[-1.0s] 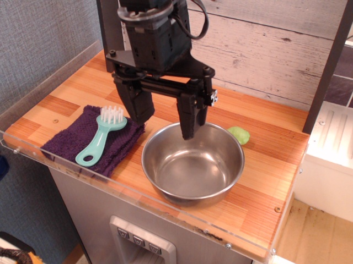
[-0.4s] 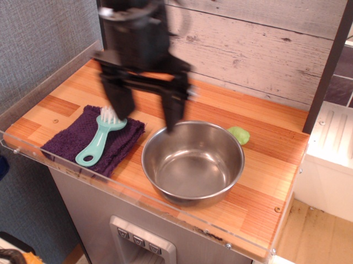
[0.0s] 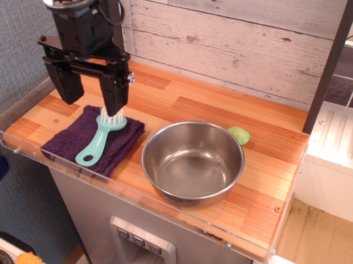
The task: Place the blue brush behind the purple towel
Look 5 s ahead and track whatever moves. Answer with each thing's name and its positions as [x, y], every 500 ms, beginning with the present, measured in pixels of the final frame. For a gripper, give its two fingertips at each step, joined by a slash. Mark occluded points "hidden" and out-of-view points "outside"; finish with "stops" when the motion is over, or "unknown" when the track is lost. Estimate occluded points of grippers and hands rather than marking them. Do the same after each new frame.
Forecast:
light blue brush: [102, 136] [102, 136] [102, 136] [101, 136] [98, 134] [102, 136] [106, 106] [119, 79] [136, 81] [142, 86] [145, 86]
black robot gripper: [72, 103]/[112, 116] [80, 111]/[117, 125] [67, 114]/[105, 130] [73, 123]/[110, 138] [86, 129]/[122, 145] [93, 132]/[124, 146] [98, 100]/[129, 109] [110, 78]/[138, 85] [127, 80]/[153, 86] [131, 68]/[161, 75] [131, 40]/[170, 47]

